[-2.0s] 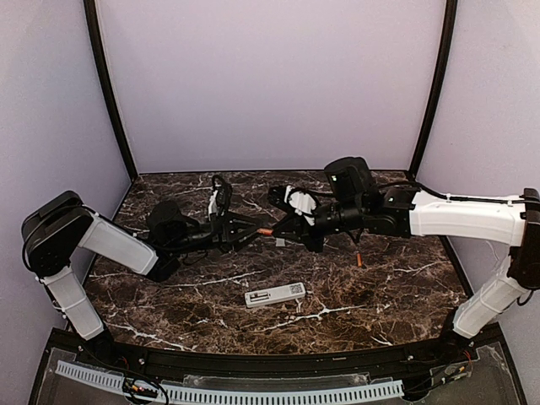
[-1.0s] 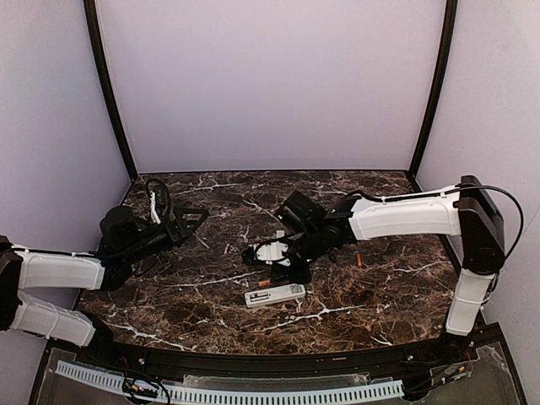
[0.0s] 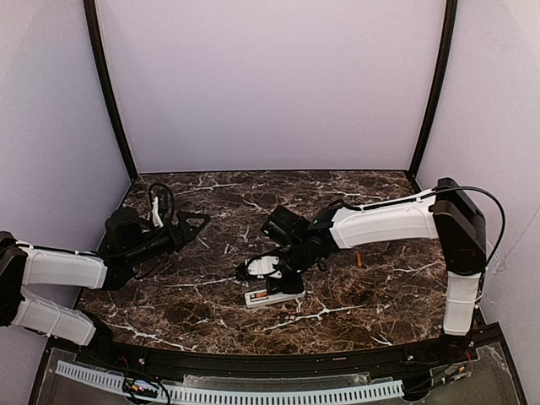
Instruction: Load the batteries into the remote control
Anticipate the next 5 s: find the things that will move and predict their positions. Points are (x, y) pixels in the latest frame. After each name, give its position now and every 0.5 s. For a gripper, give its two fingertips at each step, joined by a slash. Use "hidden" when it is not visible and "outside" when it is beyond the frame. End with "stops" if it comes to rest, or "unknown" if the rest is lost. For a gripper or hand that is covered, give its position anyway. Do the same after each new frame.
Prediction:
robot's left gripper: (198, 229)/(209, 217) (199, 236)/(211, 225) (202, 276)/(208, 272) (220, 298)/(224, 295) (234, 295)/(237, 293) (240, 299)/(242, 297) (242, 298)/(244, 296) (243, 296)/(244, 295) (243, 296)/(244, 295) (241, 290)/(244, 286) (240, 254)/(246, 256)
robot's right gripper: (269, 293)/(269, 291) (267, 293)/(267, 291) (267, 294)/(267, 291) (266, 293)/(266, 291) (264, 295)/(264, 292) (263, 295)/(263, 293) (262, 296)/(262, 293) (262, 297)/(262, 292) (258, 298)/(259, 289) (269, 284)/(271, 271) (288, 275)/(294, 264)

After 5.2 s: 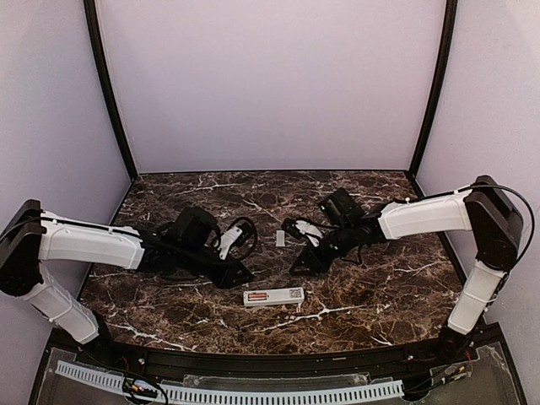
orange battery: (257, 295) (258, 296) (262, 291) (267, 285) (267, 286) (267, 287) hidden hidden hidden hidden hidden
robot's left gripper: (247, 274)/(252, 278) (254, 285)/(261, 292) (227, 291)/(239, 298) (239, 278)/(249, 285) (256, 280)/(262, 289) (264, 281)/(269, 289) (268, 282)/(273, 288) (268, 286)/(271, 292) stops
robot's right gripper: (291, 273)/(297, 264) (295, 285)/(301, 280) (291, 311)/(294, 303) (286, 316)/(295, 302) (280, 320)/(293, 304) (277, 318)/(289, 303) (276, 317)/(287, 304) (278, 314)/(287, 304) stops

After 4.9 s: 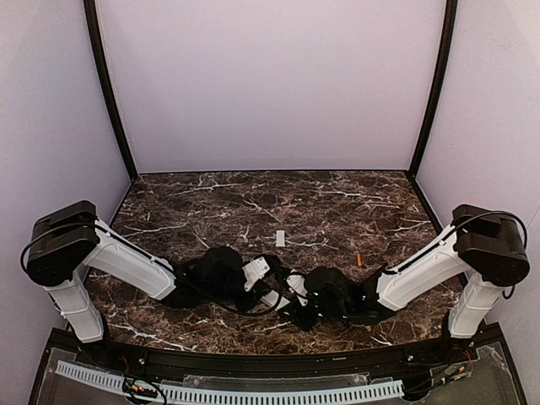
white remote control: (277, 301) (275, 300) (271, 300) (266, 300) stops
robot's left gripper: (266, 286)/(268, 289) (263, 284)/(268, 292) (250, 261)/(258, 271) (247, 277)/(253, 284) (251, 290)/(255, 295) (257, 287)/(260, 291) stops

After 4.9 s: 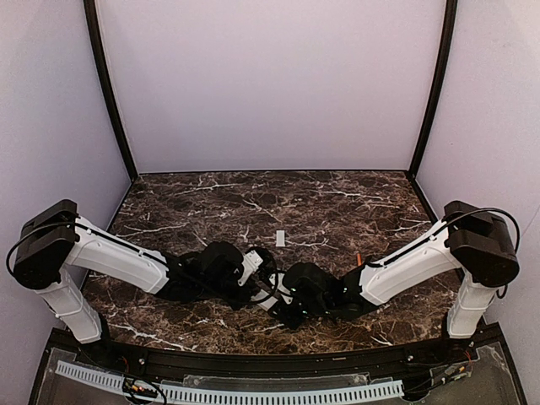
orange battery: hidden hidden hidden hidden (251, 289) (253, 298) (254, 302) stops
robot's left gripper: (255, 285)/(260, 292) (255, 285)/(260, 293) (256, 287)/(261, 292) (254, 285)/(259, 291) (244, 272)/(255, 286) (228, 258)/(247, 275) (241, 280)/(254, 296) (246, 291)/(253, 300) (247, 294)/(254, 303) (241, 281)/(256, 300) (238, 262)/(260, 286)
robot's right gripper: (269, 311)/(278, 303) (269, 312)/(278, 303) (269, 312)/(278, 303) (270, 311)/(278, 303) (272, 310)/(280, 300) (284, 298)/(297, 282) (289, 281)/(305, 266) (292, 275)/(308, 261) (294, 277)/(309, 264) (306, 263)/(322, 252) (349, 232)/(364, 228)

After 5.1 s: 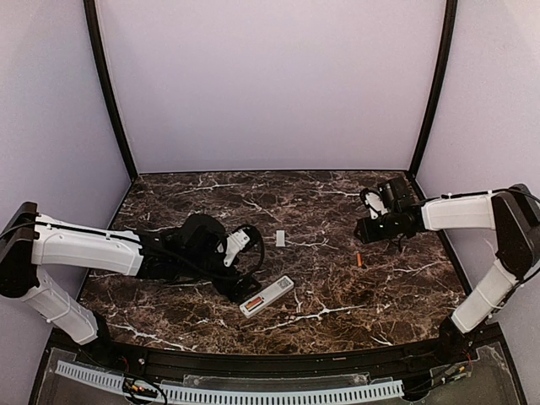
orange battery: (253, 303) (253, 303) (253, 303) (253, 303) (253, 303) (253, 303) (253, 302) (252, 298) (251, 289) stops
orange battery: (359, 259) (359, 259) (359, 260) (354, 255) (328, 242) (300, 234) (303, 237) (306, 238) (297, 244) (267, 265) (252, 285)
robot's left gripper: (238, 262)/(260, 287) (236, 265)/(258, 290) (232, 262)/(254, 286) (224, 255)/(249, 275) (214, 253)/(239, 268) (228, 273)/(246, 294) (231, 292)/(247, 320) (230, 281)/(249, 309) (216, 272)/(238, 297) (181, 248)/(210, 260) (171, 246)/(202, 255)
robot's right gripper: (354, 234)/(368, 230) (351, 255)/(362, 253) (354, 257)/(362, 255) (353, 255)/(355, 254) (321, 230)/(323, 229) (290, 227)/(291, 225) (296, 227)/(297, 226) (299, 230)/(300, 229) (293, 232)/(294, 230) (253, 260)/(254, 258) (236, 279)/(237, 277)

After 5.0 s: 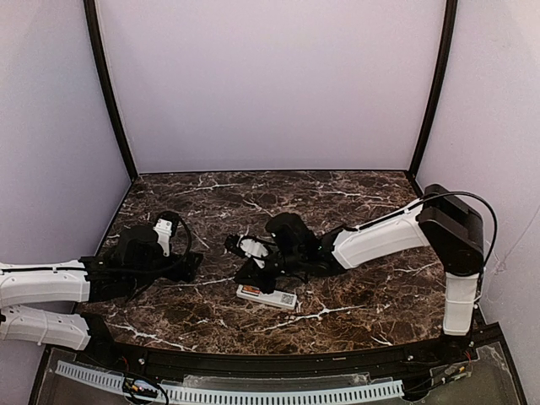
white remote control: (267, 296) (267, 297) (267, 297) (266, 296) (266, 296) (266, 296) (266, 296) (265, 295) (251, 279) (247, 274) (247, 274)
orange battery: (251, 290) (251, 291) (250, 293) hidden (249, 293) (249, 293) (249, 293) (248, 291) (237, 273) (234, 267) (234, 267)
orange battery: (251, 287) (249, 289) hidden hidden (251, 290) (251, 290) (251, 290) (251, 289) (239, 271) (236, 266) (236, 266)
robot's left gripper: (171, 246)/(202, 255) (171, 247)/(201, 256) (171, 247)/(202, 256) (172, 248)/(202, 258) (191, 257)/(216, 268) (198, 249)/(225, 260) (197, 249)/(226, 257) (198, 254)/(226, 261) (209, 262)/(226, 266) (222, 255)/(233, 257) (225, 258)/(232, 260)
robot's right gripper: (235, 280)/(236, 278) (233, 282)/(234, 280) (239, 287)/(240, 284) (240, 292)/(243, 284) (244, 279)/(253, 259) (270, 293)/(281, 263) (284, 312)/(291, 285) (279, 307)/(282, 293) (261, 290)/(266, 280) (256, 286)/(262, 277) (255, 286)/(262, 277)

